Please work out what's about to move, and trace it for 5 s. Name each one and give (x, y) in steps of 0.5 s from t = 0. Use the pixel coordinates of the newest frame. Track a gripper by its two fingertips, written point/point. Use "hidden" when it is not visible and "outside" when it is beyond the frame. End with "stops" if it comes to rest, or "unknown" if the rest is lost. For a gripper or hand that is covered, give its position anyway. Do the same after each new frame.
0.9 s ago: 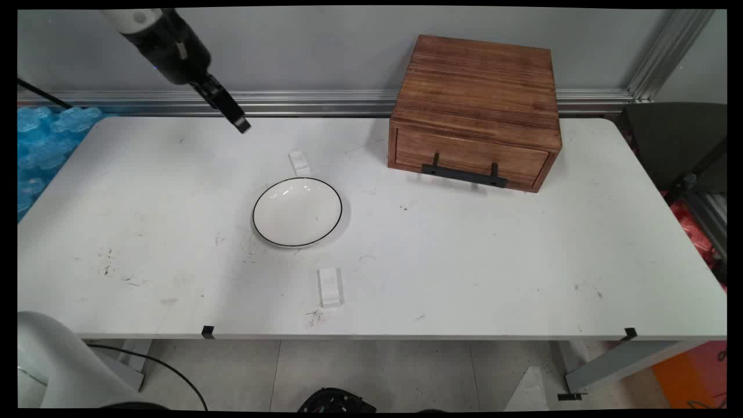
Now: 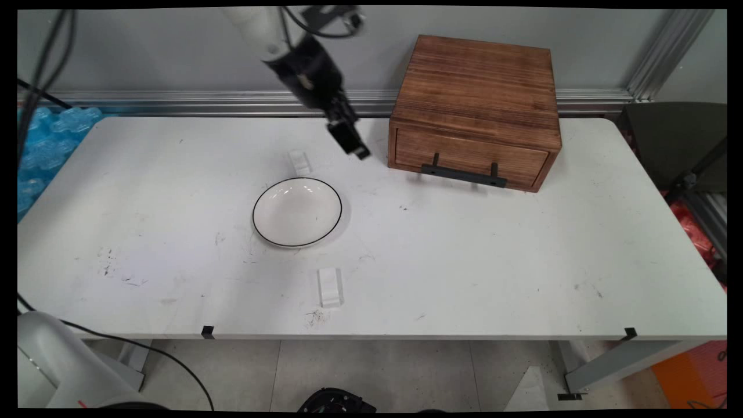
wooden drawer with black handle: (471, 132) (471, 132) (471, 132) (471, 132) (471, 132) (471, 135) (471, 142) (470, 154) (469, 169) (468, 188) (466, 208)
metal fork: hidden hidden hidden hidden hidden hidden hidden hidden (461, 149) (459, 162) (457, 180)
table knife: hidden hidden hidden hidden hidden hidden hidden hidden (469, 178) (467, 193) (465, 213)
black robot gripper: (362, 158)/(351, 147) (398, 177)/(388, 161) (433, 196)/(426, 175) (446, 203)/(445, 175) (449, 210)/(453, 176) (448, 220)/(454, 183) (449, 231)/(455, 192) (444, 247)/(452, 206) (437, 270)/(446, 227) (430, 299)/(440, 253) (423, 330)/(433, 282)

